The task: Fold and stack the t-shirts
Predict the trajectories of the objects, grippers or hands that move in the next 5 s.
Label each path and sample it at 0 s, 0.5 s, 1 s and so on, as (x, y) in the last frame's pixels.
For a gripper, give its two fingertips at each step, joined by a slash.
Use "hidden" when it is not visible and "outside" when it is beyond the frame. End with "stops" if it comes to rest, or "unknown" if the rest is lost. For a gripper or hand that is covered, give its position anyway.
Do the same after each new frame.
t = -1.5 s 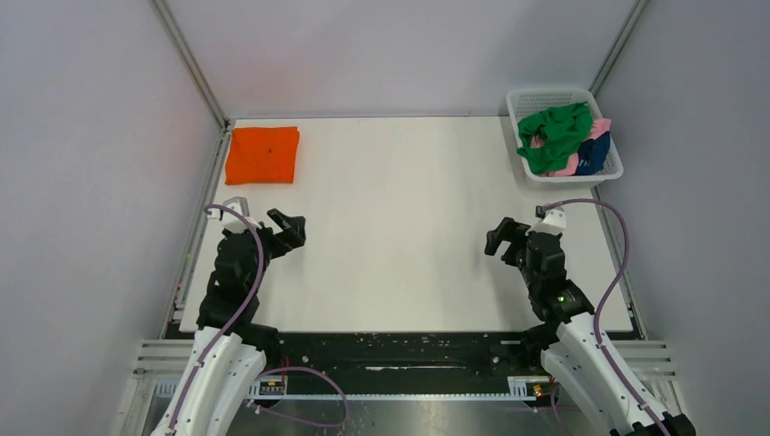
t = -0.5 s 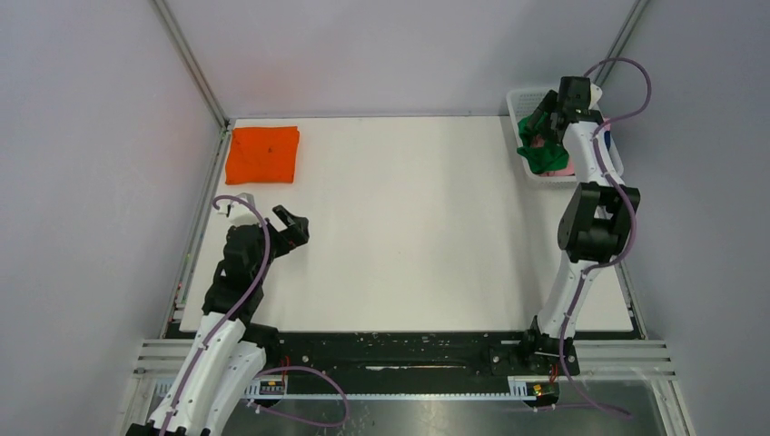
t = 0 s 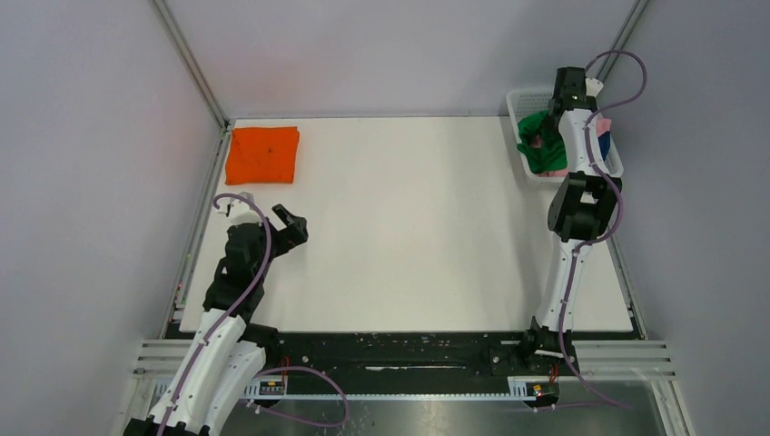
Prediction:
green t-shirt: (553, 137) (552, 127) (551, 118) (505, 131) (383, 178) (403, 220) (413, 242) (415, 242) (409, 243) (402, 239) (392, 225)
robot's left gripper: (273, 232)/(303, 219) (270, 233)/(300, 218) (267, 233)/(297, 218) (269, 233)/(298, 218) (271, 236)/(297, 215) (280, 250)/(306, 228) (308, 246)/(329, 230) (331, 232)/(331, 232) (319, 237)/(319, 236) (295, 192)/(295, 192) (174, 172)/(174, 172)
robot's right gripper: (552, 130)/(561, 135) (561, 136)/(561, 136) (600, 41)/(600, 41) (487, 37)/(487, 37) (437, 131)/(437, 131) (487, 228)/(521, 231) (449, 248)/(480, 249) (425, 262)/(446, 259) (452, 251)/(452, 251) (492, 202)/(492, 202) (600, 167)/(600, 167)

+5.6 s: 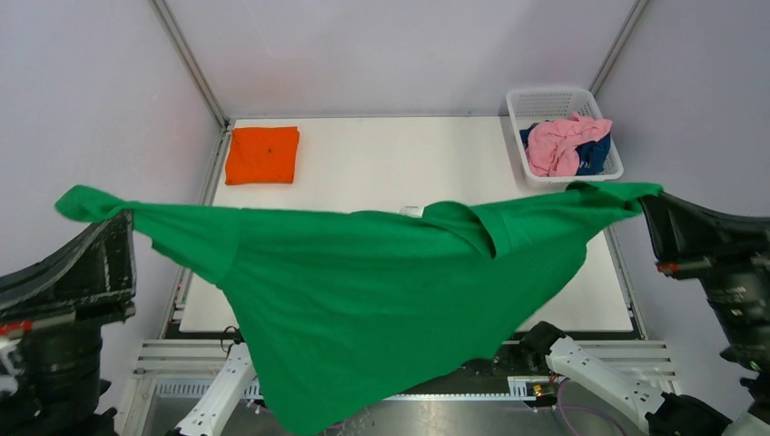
green t-shirt: (368, 284) (390, 263) (402, 251) (402, 251) (406, 241) (409, 246) (409, 249) (407, 247) (407, 238) (404, 234) (402, 229)
robot's left gripper: (123, 196)/(123, 196) (264, 164)/(268, 161) (278, 191)/(306, 173) (323, 200)/(350, 185) (329, 235)/(356, 220) (396, 309)/(425, 309) (362, 256)/(393, 250) (361, 227)/(391, 218) (331, 209)/(359, 195) (324, 207)/(352, 194) (339, 238)/(370, 229)
robot's right gripper: (639, 180)/(639, 180) (499, 138)/(499, 138) (443, 162)/(473, 168) (433, 262)/(463, 267) (420, 216)/(449, 224) (392, 193)/(420, 195) (430, 203)/(463, 203) (422, 222)/(451, 227) (447, 195)/(470, 212) (455, 181)/(478, 198) (459, 242)/(488, 255)

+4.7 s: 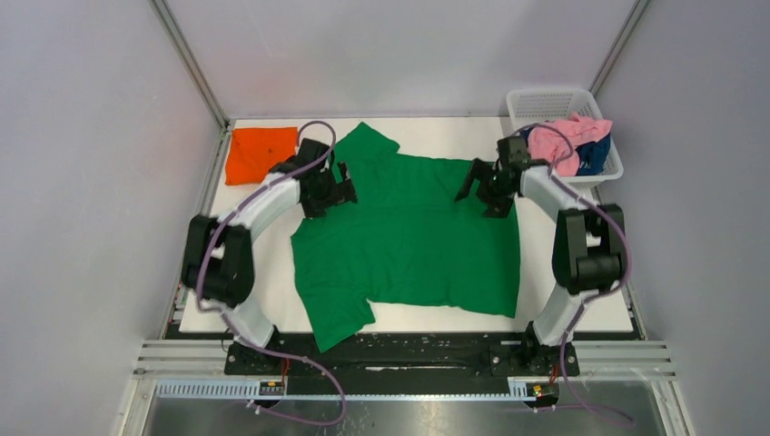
green t-shirt: (403, 232) (402, 226) (401, 219) (403, 213) (403, 213) (403, 213) (403, 214) (403, 216) (402, 219) stops
robot's left gripper: (326, 213)/(356, 201) (340, 243)/(371, 233) (346, 221)/(374, 208) (332, 231)/(362, 219) (307, 309)/(340, 298) (320, 318)/(335, 312) (334, 313)/(334, 312) (332, 326)/(333, 326) (332, 328)/(332, 328) (327, 343)/(328, 343) (353, 312)/(354, 312)
robot's right gripper: (456, 199)/(482, 214) (460, 247)/(488, 259) (461, 224)/(489, 237) (474, 213)/(503, 227) (494, 229)/(524, 244) (499, 227)/(529, 244) (501, 235)/(529, 255) (498, 276)/(518, 293) (507, 277)/(510, 280) (507, 294)/(507, 294) (502, 295)/(502, 295)

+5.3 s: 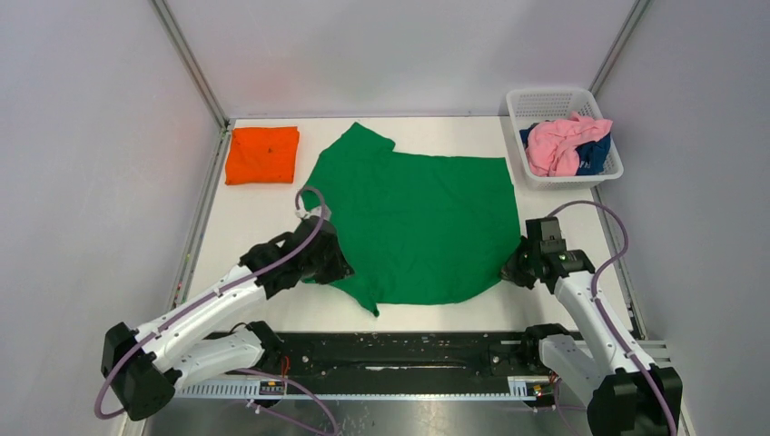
green t-shirt: (407, 222) (404, 207) (403, 202) (403, 202) (403, 205) (401, 220) (396, 254) (396, 264) stops
robot's left gripper: (351, 271)/(352, 271) (333, 217)/(334, 217) (330, 194)/(331, 194) (317, 186)/(347, 174) (336, 224)/(364, 211) (329, 256)/(357, 241) (320, 288)/(348, 271) (309, 286)/(339, 268) (310, 188)/(341, 173) (319, 165)/(343, 159) (325, 172)/(342, 169)
robot's right gripper: (500, 274)/(500, 274) (507, 245)/(507, 245) (506, 230)/(506, 230) (494, 207)/(522, 223) (439, 223)/(468, 233) (435, 249)/(463, 258) (431, 283)/(460, 292) (437, 284)/(469, 291) (465, 241)/(499, 250) (474, 247)/(508, 257) (470, 250)/(503, 260)

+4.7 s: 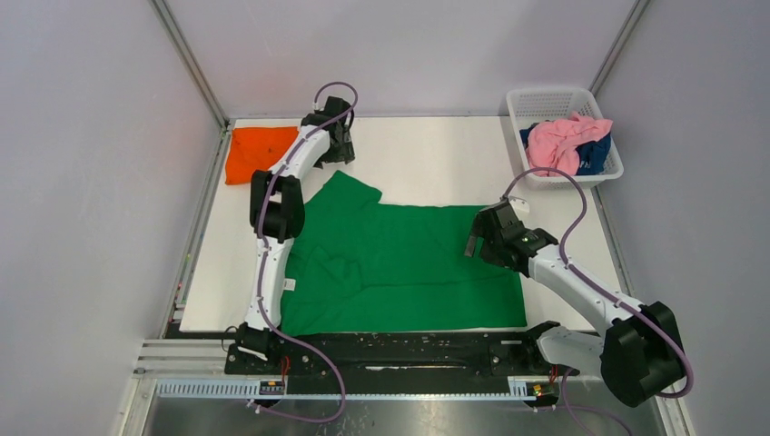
green t-shirt: (396, 264) (396, 264) (397, 265) (398, 266) (399, 267) (399, 267) (401, 267) (403, 267) (406, 269) (408, 271) (408, 279)
robot's left gripper: (322, 167)/(343, 163) (331, 172)/(338, 170) (334, 185)/(335, 185) (341, 197)/(342, 196) (337, 204)/(338, 204) (336, 202)/(336, 202) (334, 203)/(334, 203) (332, 206)/(332, 206) (328, 220)/(329, 220) (321, 234)/(321, 234) (309, 254)/(309, 254)
robot's right gripper: (471, 250)/(504, 260) (471, 250)/(504, 259) (483, 214)/(515, 225) (479, 193)/(506, 200) (477, 195)/(499, 201) (472, 189)/(488, 174) (487, 215)/(493, 201) (491, 209)/(491, 209) (487, 207)/(487, 207) (493, 206)/(493, 206) (500, 219)/(500, 219)

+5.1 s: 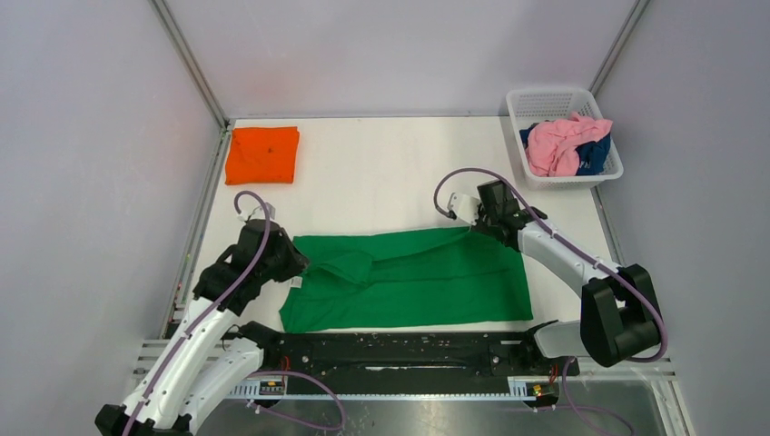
green t-shirt: (408, 281) (409, 281) (410, 282) (410, 283) (424, 242) (411, 223) (403, 220) (403, 220) (402, 222) (401, 226) (400, 234)
robot's left gripper: (307, 261)/(308, 260) (313, 302)/(316, 300) (298, 305)/(328, 286) (331, 283)/(357, 263) (357, 201)/(381, 182) (395, 146)/(408, 125) (391, 142)/(407, 121) (363, 199)/(391, 190) (348, 298)/(373, 291) (368, 304)/(368, 304) (368, 314)/(369, 313)
robot's right gripper: (501, 222)/(501, 222) (507, 260)/(514, 241) (499, 239)/(523, 211) (465, 228)/(499, 226) (453, 261)/(486, 263) (399, 270)/(427, 270) (382, 261)/(409, 257) (444, 287)/(475, 289) (446, 298)/(468, 303) (443, 306)/(447, 306) (441, 317)/(442, 317)

